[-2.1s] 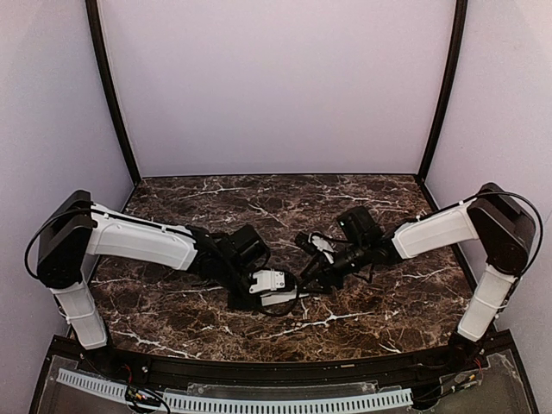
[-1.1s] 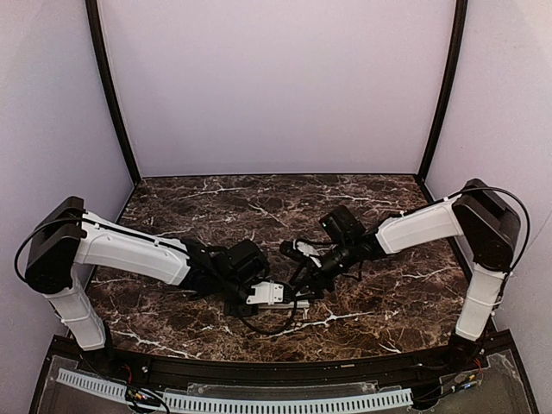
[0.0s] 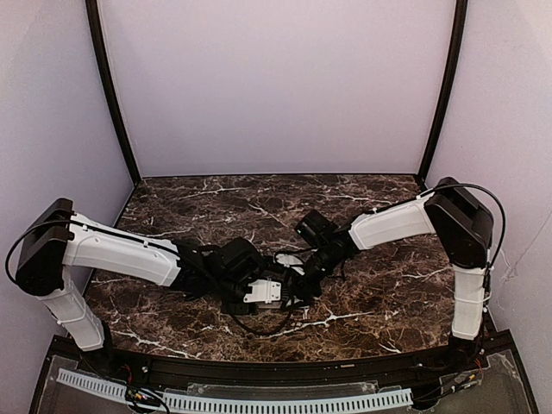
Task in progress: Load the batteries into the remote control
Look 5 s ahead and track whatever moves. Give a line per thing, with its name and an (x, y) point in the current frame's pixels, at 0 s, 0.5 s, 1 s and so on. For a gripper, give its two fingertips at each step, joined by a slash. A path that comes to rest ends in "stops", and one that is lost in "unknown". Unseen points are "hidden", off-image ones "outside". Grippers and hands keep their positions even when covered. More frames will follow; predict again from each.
white battery cover: (278, 302) (269, 299) (264, 302) (262, 304) (262, 304) (262, 304) (263, 303) (265, 301) (272, 298) stops
robot's left gripper: (257, 289)/(256, 307) (252, 282)/(252, 300) (212, 249)/(228, 265) (216, 278)/(233, 288) (217, 299)/(231, 310) (219, 305)/(230, 308) (232, 312)/(239, 313) (240, 311)/(241, 311) (250, 303)/(251, 303) (248, 302)/(249, 302) (253, 297)/(253, 296)
robot's right gripper: (283, 310)/(282, 295) (282, 308)/(282, 295) (280, 309)/(280, 299) (280, 307)/(281, 298) (280, 307)/(281, 299) (280, 307)/(281, 299) (281, 307)/(281, 298) (281, 306)/(282, 297) (291, 311)/(292, 293) (299, 308)/(302, 286) (291, 306)/(292, 286)

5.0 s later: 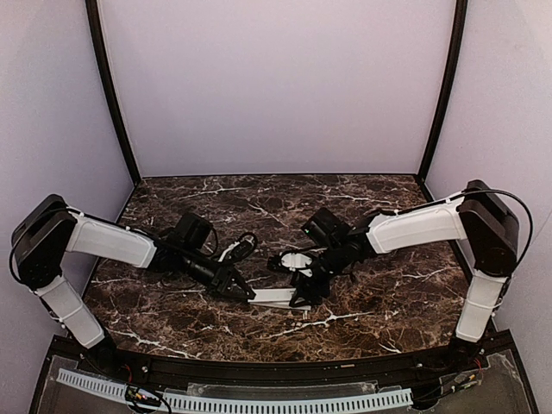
robot's left gripper: (252, 297)/(253, 296) (248, 297)/(249, 296) (248, 299)/(249, 298) (244, 302)/(249, 298) (238, 290)/(247, 286) (241, 290)/(251, 287) (246, 292)/(251, 291) (251, 291)/(253, 290) (252, 295)/(253, 294) (248, 294)/(248, 294) (248, 299)/(249, 298)
robot's right gripper: (291, 306)/(292, 285) (286, 308)/(286, 290) (284, 307)/(284, 298) (284, 307)/(284, 298) (283, 303)/(284, 295) (283, 304)/(286, 288) (288, 305)/(291, 290) stops

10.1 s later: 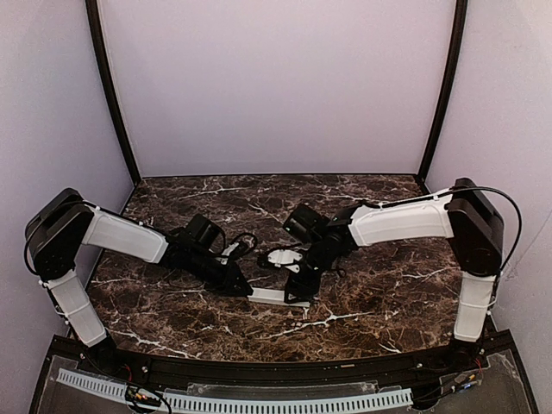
robot's right gripper: (287, 302)/(292, 281) (301, 266)/(319, 240) (314, 282)/(326, 279) (307, 292)/(317, 292) (303, 296)/(313, 296) (304, 299)/(313, 298) (306, 300)/(312, 300) (307, 300)/(312, 300) (308, 299)/(313, 299) (308, 298)/(316, 298) (311, 292)/(323, 291)

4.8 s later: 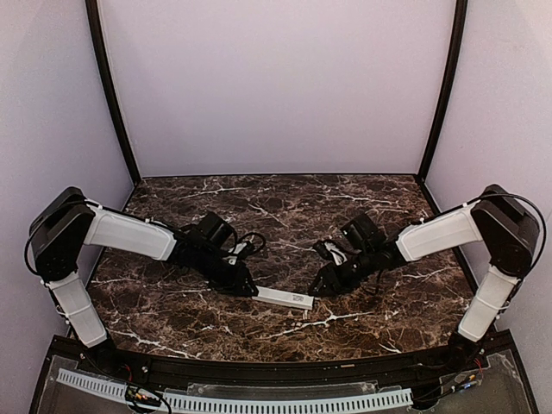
robot's left gripper: (250, 294)/(257, 293) (242, 286)/(251, 286) (236, 284)/(239, 284) (241, 287)/(241, 287) (240, 288)/(241, 289) (246, 288)/(247, 289) (252, 293)/(253, 294) (249, 288)/(249, 288) (244, 281)/(244, 281) (246, 278)/(246, 278) (248, 277)/(249, 278)
robot's right gripper: (310, 293)/(320, 292) (309, 283)/(320, 278) (294, 298)/(302, 286) (289, 303)/(296, 288) (290, 310)/(297, 295) (290, 307)/(295, 296) (290, 306)/(294, 297) (287, 310)/(294, 294) (300, 315)/(309, 296) (302, 312)/(312, 296) (298, 308)/(304, 297)

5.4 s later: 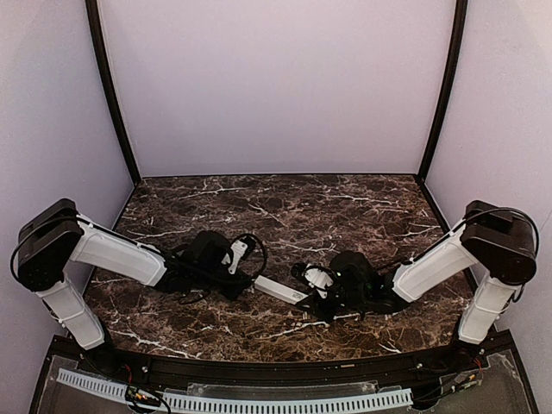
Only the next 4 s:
robot's left gripper: (250, 282)/(250, 282) (253, 275)/(253, 276) (251, 283)/(251, 284) (251, 284)/(252, 285) (252, 284)/(253, 285) (246, 278)/(252, 285) (241, 259)/(257, 281) (250, 268)/(261, 288) (240, 271)/(246, 276)
robot's right gripper: (297, 307)/(302, 298) (295, 307)/(300, 298) (294, 308)/(299, 299) (294, 308)/(298, 299) (293, 308)/(298, 299) (292, 312)/(298, 298) (297, 315)/(307, 295) (314, 304)/(328, 293) (323, 312)/(329, 310)

